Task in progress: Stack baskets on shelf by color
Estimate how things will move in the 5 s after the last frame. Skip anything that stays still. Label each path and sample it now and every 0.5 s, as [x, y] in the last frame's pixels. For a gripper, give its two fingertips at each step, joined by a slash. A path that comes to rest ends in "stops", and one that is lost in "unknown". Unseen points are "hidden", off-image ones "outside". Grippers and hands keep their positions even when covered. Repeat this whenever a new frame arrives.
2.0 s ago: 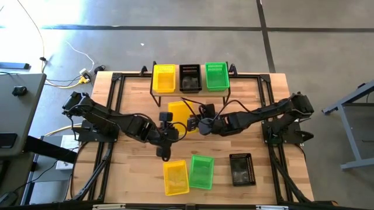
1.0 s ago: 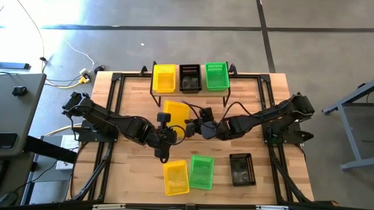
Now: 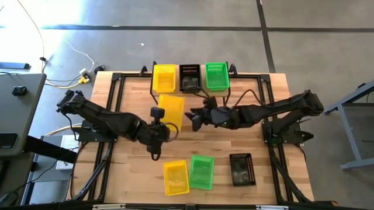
yellow plastic basket: [170, 113] [163, 86] [162, 72] [162, 69] [163, 72] [163, 73] stops
robot's left gripper: [169, 128]/[169, 128] [161, 98]/[161, 98] [162, 85]/[162, 85] [163, 83]/[163, 83] [164, 84]/[164, 84] [164, 85]/[164, 85] [163, 83]/[163, 84] [163, 80]/[163, 86] [161, 82]/[161, 87] [166, 94]/[165, 101] [168, 106]/[167, 113]
robot's right gripper: [185, 113]/[190, 110] [192, 101]/[196, 97] [193, 95]/[198, 91] [194, 92]/[199, 89] [194, 92]/[200, 88] [204, 80]/[209, 76] [208, 74]/[214, 70] [208, 73]/[213, 69] [212, 99]/[217, 96] [218, 123]/[223, 120] [226, 155]/[229, 149]

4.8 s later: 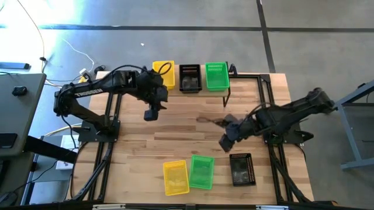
black plastic basket: [242, 169] [242, 169] [242, 169] [242, 169] [241, 169] [235, 162] [218, 136] [204, 103] [200, 88] [196, 72] [193, 66]
robot's left gripper: [167, 102]/[166, 108] [167, 111]/[167, 117] [167, 117]/[167, 123] [166, 120]/[166, 127] [166, 121]/[166, 128] [165, 116]/[166, 122] [162, 97]/[164, 103] [157, 86]/[160, 91] [155, 82]/[158, 87] stops
robot's right gripper: [220, 141]/[225, 137] [233, 168]/[234, 161] [245, 189]/[244, 181] [246, 189]/[245, 181] [245, 185]/[245, 182] [235, 179]/[235, 179] [219, 152]/[219, 152] [204, 115]/[204, 115] [199, 81]/[199, 81] [196, 74]/[196, 74] [196, 82]/[196, 82]

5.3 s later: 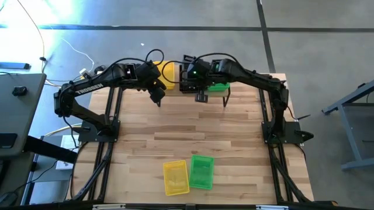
robot's left gripper: [155, 82]/[158, 86] [155, 82]/[158, 86] [154, 82]/[158, 86] [155, 82]/[158, 86] [157, 85]/[160, 90] [161, 101]/[161, 107] [158, 111]/[157, 117] [158, 112]/[157, 118] [158, 112]/[158, 118] [158, 114]/[158, 120] [157, 117]/[157, 123]
robot's right gripper: [195, 86]/[195, 86] [195, 87]/[195, 87] [194, 88]/[194, 88] [191, 88]/[192, 84] [195, 87]/[196, 83] [201, 97]/[202, 93] [202, 113]/[204, 109] [211, 136]/[213, 132] [217, 156]/[220, 152] [213, 166]/[217, 164] [211, 172]/[214, 170]

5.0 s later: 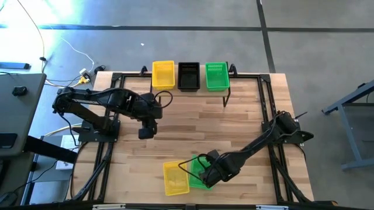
green plastic basket: [202, 172] [203, 177] [207, 163] [209, 143] [211, 112] [214, 85] [217, 68] [218, 66] [218, 69] [218, 71] [217, 73]
robot's left gripper: [157, 117]/[157, 123] [157, 118]/[157, 124] [157, 117]/[157, 124] [156, 110]/[156, 116] [157, 105]/[157, 111] [158, 101]/[158, 107] [157, 96]/[157, 102] stops
robot's right gripper: [211, 172]/[214, 170] [211, 172]/[212, 171] [217, 164]/[217, 164] [217, 138]/[217, 138] [219, 108]/[219, 108] [219, 83]/[219, 83] [229, 63]/[229, 63] [227, 65]/[227, 65] [227, 70]/[227, 70] stops

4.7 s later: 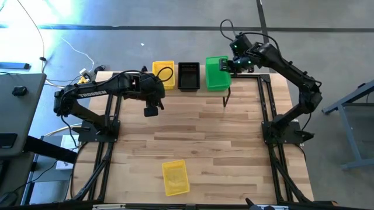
robot's left gripper: [158, 94]/[158, 100] [158, 94]/[158, 100] [159, 99]/[160, 105] [160, 115]/[161, 121] [161, 136]/[162, 142] [165, 155]/[165, 161] [168, 170]/[169, 177] [173, 182]/[173, 189] [171, 189]/[171, 197] [172, 192]/[173, 199] [172, 191]/[173, 195]
robot's right gripper: [226, 72]/[227, 72] [225, 71]/[228, 71] [219, 78]/[222, 77] [210, 91]/[213, 90] [209, 96]/[212, 94] [206, 101]/[209, 99] stops

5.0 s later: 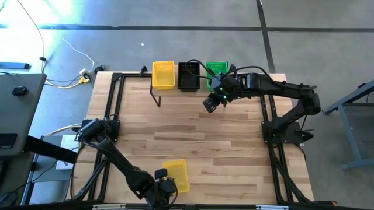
yellow plastic basket: [175, 176] [175, 176] [169, 162] [166, 132] [162, 101] [159, 71] [161, 68] [162, 68] [162, 71] stops
robot's left gripper: [172, 191]/[173, 195] [170, 192]/[170, 193] [164, 175]/[164, 175] [160, 144]/[160, 144] [156, 109]/[156, 109] [154, 87]/[154, 87] [156, 80]/[156, 80] [156, 79]/[156, 79] [157, 79]/[157, 79] [157, 77]/[157, 81] [158, 75]/[159, 82]

